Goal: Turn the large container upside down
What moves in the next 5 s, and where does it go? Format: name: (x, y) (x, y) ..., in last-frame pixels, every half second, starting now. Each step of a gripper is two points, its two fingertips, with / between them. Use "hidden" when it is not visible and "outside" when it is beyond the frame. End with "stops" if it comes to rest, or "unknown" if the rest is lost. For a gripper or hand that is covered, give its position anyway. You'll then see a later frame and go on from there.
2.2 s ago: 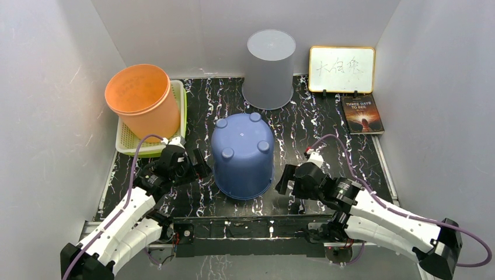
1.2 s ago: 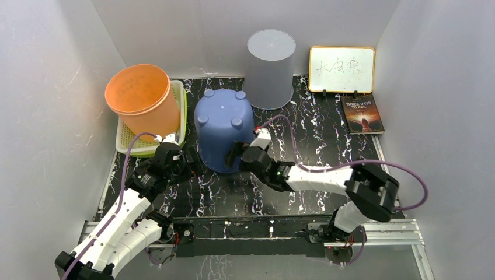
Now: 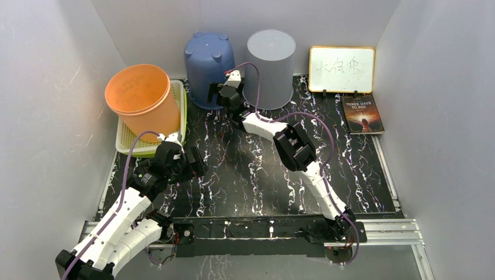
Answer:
orange bucket: (144, 103) (144, 103) (144, 103) (144, 103) (144, 103) (143, 103) (134, 100) (133, 91) (172, 84) (257, 110) (274, 127)
robot's left gripper: (187, 173)/(208, 168) (188, 159)/(210, 155) (184, 99)/(210, 101) (147, 87)/(172, 89) (152, 91)/(174, 94) (159, 99)/(171, 100) (164, 99)/(165, 99) (143, 73)/(144, 73) (178, 76)/(179, 76) (235, 102)/(235, 102) (262, 125)/(262, 125)
robot's right gripper: (210, 89)/(228, 90) (223, 101)/(243, 97) (240, 110)/(262, 105) (245, 129)/(265, 125) (247, 133)/(267, 129) (256, 138)/(277, 134) (261, 138)/(282, 135) (264, 134)/(286, 132) (299, 72)/(323, 79) (313, 76)/(335, 84) (315, 79)/(336, 87)

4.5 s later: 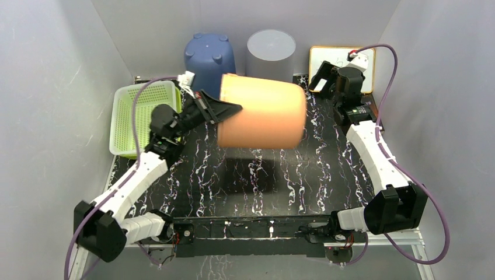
orange bucket: (261, 111) (274, 128) (285, 137) (287, 134) (289, 130) (290, 122) (281, 118) (266, 120) (258, 122) stops
robot's left gripper: (241, 105)/(241, 105) (262, 126)/(262, 126) (266, 126)/(266, 126) (279, 121)/(278, 121) (266, 126)/(265, 125) (249, 151)/(250, 147) (248, 152)/(248, 148) (248, 153)/(249, 149) (244, 151)/(246, 149) (228, 139)/(236, 139) (216, 147)/(225, 146)
robot's right gripper: (313, 77)/(335, 86) (315, 79)/(337, 87) (314, 85)/(335, 93) (313, 84)/(334, 93) (311, 85)/(332, 92) (311, 81)/(332, 88) (306, 86)/(326, 92) (301, 113)/(320, 118) (299, 116)/(319, 121) (273, 120)/(295, 119) (240, 129)/(263, 122)

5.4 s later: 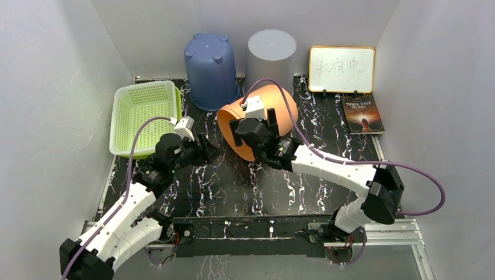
orange bucket: (258, 122) (256, 119) (221, 125) (216, 131) (223, 121) (223, 116) (226, 112) (227, 112) (228, 112) (232, 114) (230, 118)
robot's left gripper: (212, 150)/(221, 150) (207, 153)/(217, 152) (195, 139)/(206, 139) (163, 107)/(176, 110) (166, 113)/(180, 116) (165, 115)/(179, 118) (168, 117)/(183, 120) (168, 119)/(182, 121) (165, 120)/(181, 123) (163, 121)/(184, 124) (153, 117)/(176, 120)
robot's right gripper: (240, 130)/(263, 124) (259, 130)/(264, 129) (258, 123)/(259, 123) (249, 123)/(250, 123) (262, 117)/(262, 117) (251, 124)/(267, 120) (246, 107)/(263, 100) (209, 131)/(219, 119) (213, 129)/(218, 122) (216, 126)/(218, 123) (212, 123)/(212, 123)

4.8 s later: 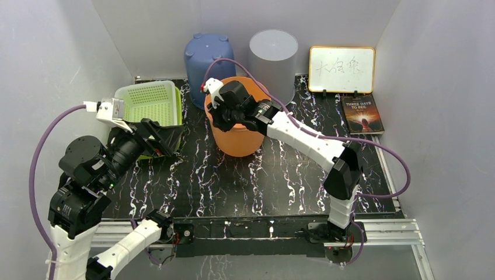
orange bucket: (237, 116) (219, 121) (218, 134) (217, 144) (235, 128) (252, 128) (266, 130) (274, 129) stops
robot's left gripper: (160, 121)/(184, 124) (145, 116)/(169, 120) (143, 113)/(167, 118) (149, 111)/(174, 114) (149, 109)/(175, 112) (154, 112)/(179, 114) (156, 114)/(181, 115) (160, 114)/(185, 115) (163, 116)/(188, 118) (170, 124)/(194, 125) (165, 127)/(190, 127)
robot's right gripper: (213, 124)/(213, 124) (233, 108)/(233, 108) (253, 116)/(253, 117) (241, 121)/(240, 121) (269, 115)/(269, 115) (284, 127)/(283, 128) (292, 126)/(292, 128) (297, 125)/(297, 128) (308, 113)/(313, 118) (291, 66)/(309, 69) (209, 114)/(229, 104)

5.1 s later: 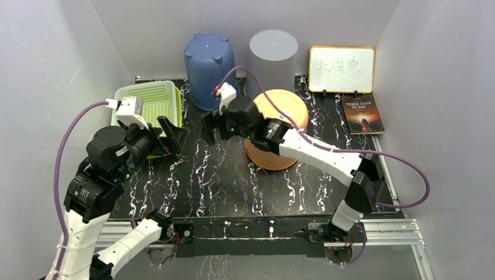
orange bucket: (276, 129) (284, 125) (311, 116) (319, 113) (321, 113) stops
white perforated basket: (145, 118) (145, 118) (145, 118) (145, 118) (145, 118) (145, 118) (145, 118) (145, 118) (143, 118) (151, 112) (155, 107)
robot's left gripper: (163, 127)/(188, 128) (161, 128)/(186, 129) (162, 129)/(187, 130) (164, 136)/(190, 135) (163, 134)/(188, 133) (154, 124)/(172, 119) (165, 122)/(182, 119) (169, 124)/(182, 122) (176, 123)/(177, 123) (168, 115)/(169, 115) (155, 100)/(157, 100)
robot's right gripper: (201, 133)/(220, 122) (217, 143)/(237, 135) (251, 126)/(271, 122) (257, 123)/(277, 119) (231, 118)/(250, 113) (241, 122)/(261, 117) (244, 124)/(265, 119) (247, 130)/(268, 125) (249, 133)/(270, 128) stops

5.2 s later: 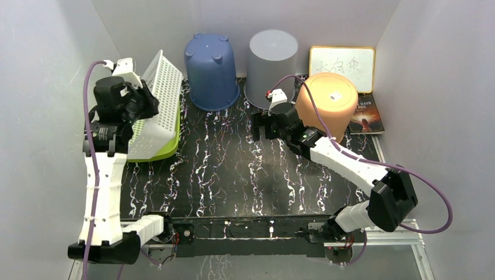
white perforated basket: (154, 106) (198, 113) (213, 130) (228, 139) (235, 143) (240, 147) (246, 153) stops
robot's left gripper: (156, 100)/(157, 100) (186, 112)/(187, 111) (200, 126)/(200, 126) (210, 129)/(210, 129) (213, 137)/(213, 136) (207, 138)/(208, 138) (203, 163)/(206, 161) (191, 124)/(205, 123) (170, 130)/(184, 130) (175, 141)/(178, 141) (181, 144)/(182, 144)
robot's right gripper: (252, 129)/(273, 124) (263, 105)/(284, 102) (270, 91)/(292, 90) (270, 91)/(292, 91) (269, 92)/(290, 91) (267, 98)/(288, 98) (267, 102)/(287, 101) (266, 105)/(286, 104) (266, 108)/(286, 107) (267, 114)/(287, 113) (269, 114)/(289, 113)

